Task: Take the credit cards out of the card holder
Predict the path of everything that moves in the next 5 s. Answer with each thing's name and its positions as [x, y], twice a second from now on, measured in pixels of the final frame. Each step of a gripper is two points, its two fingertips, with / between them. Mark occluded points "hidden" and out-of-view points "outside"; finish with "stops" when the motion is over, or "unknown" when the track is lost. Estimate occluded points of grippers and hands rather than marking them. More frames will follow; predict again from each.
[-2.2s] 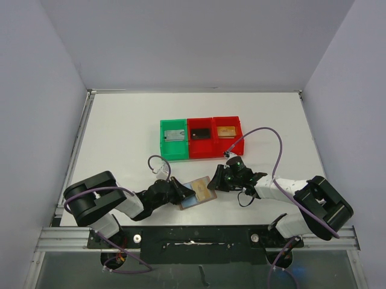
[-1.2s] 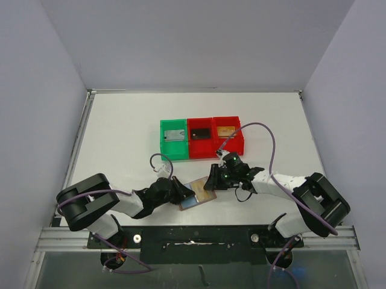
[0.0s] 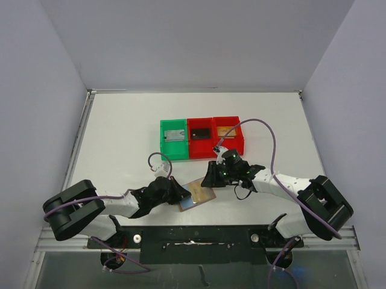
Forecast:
gold credit card: [198, 191] [198, 191] [198, 191] [196, 191] [189, 191] [180, 188] [177, 185] [175, 183] [175, 180] [176, 170] [178, 160]
robot's left gripper: [191, 193]/[191, 193] [190, 193]/[194, 191] [191, 193]/[193, 191] [193, 194]/[193, 194] [185, 194]/[185, 194] [178, 188]/[178, 188] [173, 184]/[173, 184] [172, 182]/[172, 182] [173, 181]/[173, 181] [174, 166]/[174, 166] [175, 161]/[175, 161]
robot's right gripper: [201, 185]/[204, 185] [198, 190]/[201, 191] [199, 190]/[201, 191] [199, 190]/[201, 190] [207, 185]/[209, 186] [225, 143]/[235, 146] [215, 144]/[226, 147] [207, 147]/[217, 149] [208, 144]/[220, 146] [218, 146]/[230, 148] [211, 148]/[217, 146]

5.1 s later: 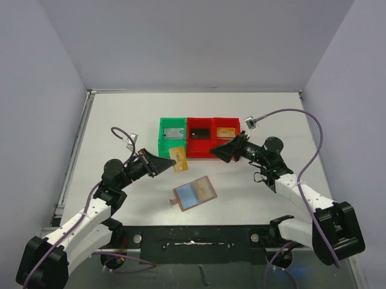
gold credit card: [178, 158] [179, 157] [179, 157] [180, 157] [182, 159] [185, 157] [188, 154] [200, 146] [214, 137] [222, 132] hidden
robot's left gripper: [175, 161]/[175, 161] [175, 159]/[175, 159] [176, 159]/[176, 159] [176, 160]/[176, 160] [178, 162]/[178, 162] [178, 161]/[178, 161] [175, 162]/[178, 162] [166, 167]/[173, 165] [165, 171]/[173, 169] stops
robot's right gripper: [210, 150]/[215, 147] [198, 157]/[202, 152] [189, 160]/[192, 157] [186, 159]/[187, 158] [184, 159]/[184, 158] [183, 159]/[183, 159] [188, 155]/[188, 155] [223, 135]/[223, 135] [231, 134]/[231, 134] [228, 132]/[228, 132] [228, 131]/[228, 131]

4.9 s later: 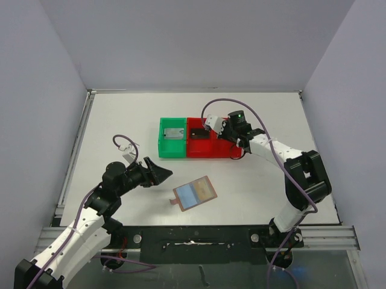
robot's left gripper: [163, 173]/[171, 172] [163, 173]/[171, 172] [161, 173]/[170, 171] [160, 173]/[169, 171] [162, 175]/[171, 173] [165, 176]/[173, 175] [166, 177]/[174, 175] [171, 177]/[175, 175] [185, 188]/[192, 186] [185, 189]/[193, 186] [181, 193]/[188, 190]
robot's right gripper: [229, 132]/[229, 132] [227, 126]/[227, 126] [227, 128]/[227, 128] [226, 128]/[227, 127] [227, 133]/[228, 129] [227, 135]/[229, 128] [226, 135]/[229, 127] [218, 126]/[236, 113] [216, 150]/[232, 148] [205, 176]/[217, 175] [204, 186]/[212, 185]

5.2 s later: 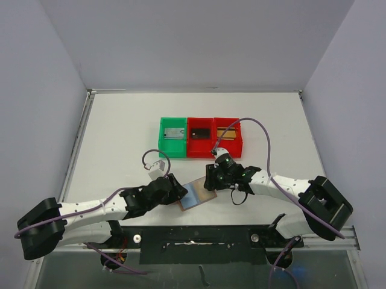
robot's left gripper: [180, 193]/[187, 191] [180, 197]/[184, 196] [183, 197]/[185, 196] [182, 197]/[185, 197] [181, 198]/[183, 197] [178, 196]/[180, 195] [175, 197]/[178, 196] [177, 193]/[181, 192] [180, 195]/[184, 194] [181, 198]/[185, 196] [182, 198]/[186, 197]
robot's right gripper: [204, 186]/[210, 186] [203, 188]/[207, 187] [203, 187]/[204, 187] [201, 186]/[203, 186] [194, 186]/[197, 186] [193, 189]/[195, 189] [204, 188]/[208, 188] [197, 184]/[202, 184] [188, 193]/[191, 192] [192, 191]/[195, 191] [196, 192]/[197, 193]

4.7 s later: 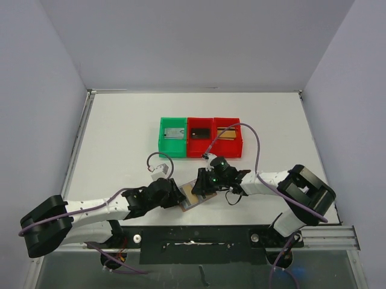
gold credit card: [189, 194] [191, 194] [191, 193] [193, 193] [196, 192] [197, 192] [199, 193] stops
robot's left gripper: [181, 199]/[185, 198] [183, 198]/[187, 197] [183, 198]/[186, 197] [184, 197]/[187, 196] [184, 197]/[187, 197] [184, 197]/[187, 197] [183, 192]/[188, 191] [195, 196]/[196, 196] stops
robot's right gripper: [192, 191]/[195, 191] [196, 192]/[197, 193] [195, 193]/[195, 193] [198, 193]/[198, 193] [202, 192]/[202, 192] [200, 190]/[200, 190] [203, 192]/[203, 192] [204, 192]/[204, 192] [202, 192]/[203, 193] stops

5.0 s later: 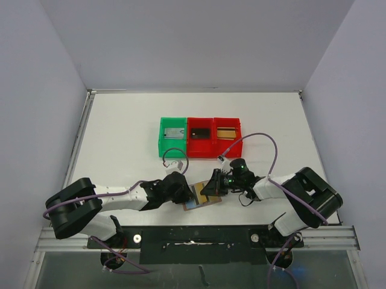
gold credit card: [201, 193] [205, 191] [209, 185] [215, 180] [220, 173] [227, 160] [245, 140] [238, 128] hidden hidden hidden
robot's left gripper: [194, 197]/[194, 196] [192, 197]/[193, 197] [185, 196]/[187, 195] [203, 189]/[208, 189] [197, 195]/[201, 195] [186, 193]/[191, 192] [159, 171]/[169, 169] [136, 161]/[152, 158] [132, 162]/[149, 159] [128, 159]/[145, 156] [126, 157]/[142, 153]
robot's right gripper: [200, 193]/[201, 193] [203, 191]/[203, 191] [210, 184]/[210, 184] [217, 177]/[217, 177] [220, 176]/[220, 176] [228, 163]/[228, 163] [242, 145]/[242, 145] [237, 124]/[237, 124] [235, 136]/[235, 136] [231, 132]/[231, 132] [228, 132]/[228, 132]

